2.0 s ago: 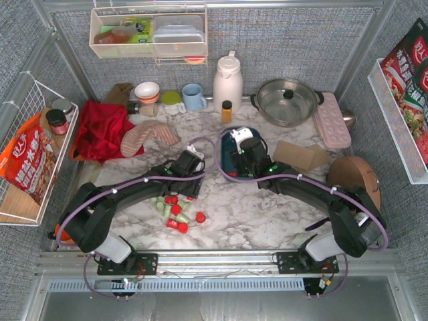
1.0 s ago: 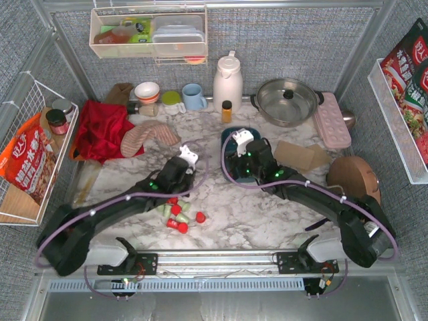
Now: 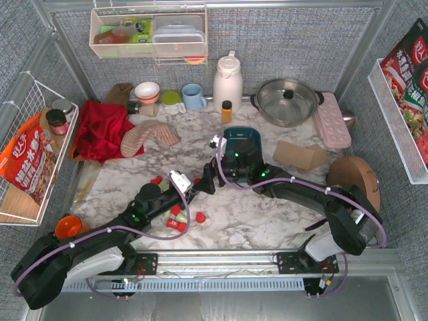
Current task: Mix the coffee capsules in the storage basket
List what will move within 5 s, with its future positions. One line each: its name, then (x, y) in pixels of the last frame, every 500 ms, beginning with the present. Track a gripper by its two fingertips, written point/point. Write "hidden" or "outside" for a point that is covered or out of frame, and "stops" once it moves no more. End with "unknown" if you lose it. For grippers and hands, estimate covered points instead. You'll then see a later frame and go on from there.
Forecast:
red coffee capsule: (200, 217) (200, 217) (200, 217) (200, 217) hidden hidden hidden hidden hidden (199, 184) (198, 183)
robot's left gripper: (198, 184)/(202, 189) (197, 183)/(202, 188) (194, 172)/(210, 190) (200, 206)/(204, 230) (198, 207)/(201, 223) (204, 214)/(205, 224) (206, 214)/(206, 225) (203, 215)/(203, 222) (203, 201)/(205, 207) (197, 181)/(201, 186) (198, 180)/(201, 186)
robot's right gripper: (193, 187)/(202, 173) (192, 184)/(195, 179) (227, 162)/(235, 159) (238, 161)/(253, 159) (236, 161)/(252, 158) (234, 162)/(250, 159) (234, 162)/(249, 159) (233, 162)/(249, 159) (219, 168)/(233, 162) (201, 178)/(211, 167) (194, 184)/(202, 174)

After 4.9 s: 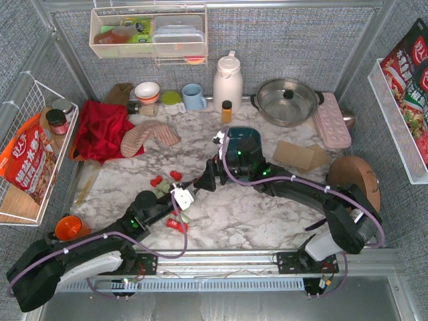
red coffee capsule: (198, 183) (199, 183) hidden (243, 172) stops
robot's left gripper: (198, 180)/(201, 186) (195, 175)/(203, 188) (187, 184)/(197, 207) (172, 174)/(188, 186) (168, 173)/(186, 178) (165, 174)/(183, 177) (169, 176)/(181, 178) (175, 171)/(182, 173) (171, 164)/(186, 167) (172, 175)/(183, 177) (173, 175)/(182, 178)
robot's right gripper: (194, 185)/(202, 173) (197, 181)/(201, 176) (239, 157)/(248, 155) (238, 159)/(252, 157) (237, 158)/(252, 155) (235, 159)/(251, 156) (235, 160)/(250, 157) (230, 161)/(245, 158) (224, 163)/(238, 159) stops

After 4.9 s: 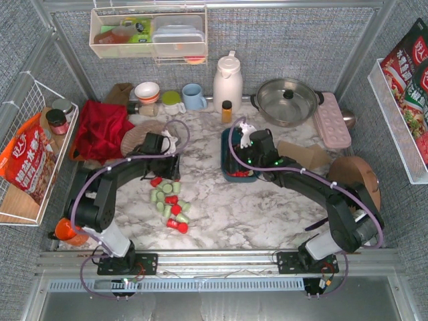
pale green coffee capsule: (177, 187) hidden hidden hidden (177, 187) hidden hidden hidden hidden hidden (196, 177)
robot's left gripper: (172, 175)/(181, 177) (185, 181)/(192, 190) (192, 178)/(197, 189) (193, 178)/(199, 189) (180, 155)/(199, 168) (168, 175)/(182, 194) (172, 176)/(179, 195) (175, 179)/(180, 198) (180, 183)/(183, 197) (182, 179)/(185, 190) (198, 172)/(203, 183)
robot's right gripper: (222, 164)/(236, 159) (211, 168)/(223, 162) (190, 184)/(199, 178) (188, 182)/(190, 181) (227, 163)/(232, 162) (234, 161)/(250, 157) (230, 162)/(246, 157) (229, 163)/(245, 158) (228, 164)/(244, 159) (226, 164)/(242, 159) (203, 174)/(215, 169)

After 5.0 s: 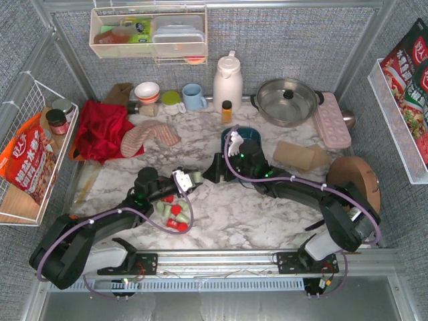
pale green coffee capsule: (196, 177) (195, 178) (201, 168) hidden (245, 159) (245, 159) hidden hidden hidden hidden hidden
pale green coffee capsule: hidden hidden hidden (167, 189) (167, 189) (167, 189) hidden hidden hidden (197, 175) (208, 181)
robot's left gripper: (198, 171)/(203, 183) (201, 170)/(205, 181) (196, 158)/(207, 180) (181, 149)/(198, 167) (172, 145)/(192, 159) (157, 145)/(181, 144) (155, 183)/(170, 180) (162, 188)/(175, 185) (168, 185)/(177, 183) (188, 170)/(196, 172) (213, 174)/(220, 182)
robot's right gripper: (203, 174)/(215, 169) (194, 176)/(199, 173) (206, 167)/(210, 166) (240, 155)/(247, 154) (237, 157)/(257, 153) (238, 156)/(260, 153) (234, 160)/(256, 156) (234, 161)/(255, 156) (232, 161)/(253, 156) (220, 164)/(238, 158) (211, 173)/(226, 166)

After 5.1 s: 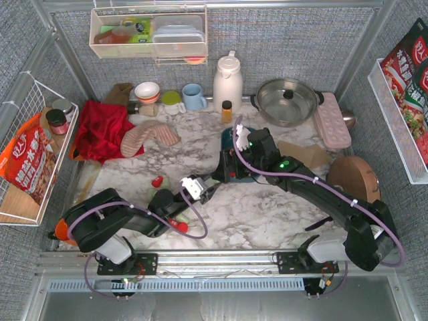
pale green coffee capsule: (211, 183) (213, 183) hidden hidden hidden hidden hidden (245, 146) stops
pale green coffee capsule: hidden hidden hidden hidden hidden hidden hidden (207, 174) (218, 178) (219, 176) (218, 168)
robot's left gripper: (216, 173)/(223, 182) (221, 173)/(228, 182) (192, 165)/(213, 178) (158, 190)/(179, 182) (155, 208)/(169, 200) (156, 203)/(161, 200) (177, 180)/(183, 178) (210, 167)/(215, 168) (216, 173)/(220, 176) (213, 172)/(221, 177) (182, 174)/(195, 173)
robot's right gripper: (212, 176)/(228, 168) (217, 178)/(223, 175) (227, 166)/(236, 163) (232, 162)/(249, 157) (232, 161)/(249, 157) (232, 161)/(249, 156) (226, 163)/(243, 156) (213, 198)/(220, 179) (215, 185)/(222, 170) (215, 183)/(218, 174) (224, 163)/(229, 157)

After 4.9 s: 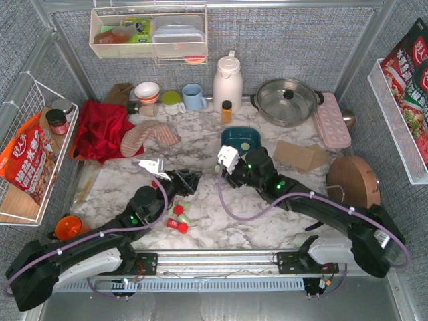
pale green coffee capsule: (218, 168) hidden hidden hidden hidden hidden hidden hidden hidden hidden (228, 163)
pale green coffee capsule: (170, 212) (170, 212) hidden hidden hidden hidden hidden (193, 177) hidden hidden (236, 162)
robot's left gripper: (189, 169)/(201, 171) (165, 196)/(178, 192) (167, 207)/(178, 204) (167, 205)/(177, 202) (163, 214)/(175, 211) (168, 206)/(179, 204) (176, 199)/(183, 199) (190, 179)/(196, 182) (200, 177)/(206, 181) (192, 173)/(211, 183) (168, 188)/(186, 186)
robot's right gripper: (220, 173)/(225, 165) (227, 163)/(242, 151) (228, 165)/(244, 153) (227, 167)/(242, 155) (225, 167)/(240, 155) (225, 167)/(240, 155) (223, 164)/(239, 153) (208, 170)/(221, 161) (197, 177)/(208, 171) (199, 177)/(204, 174) (234, 153)/(242, 150)

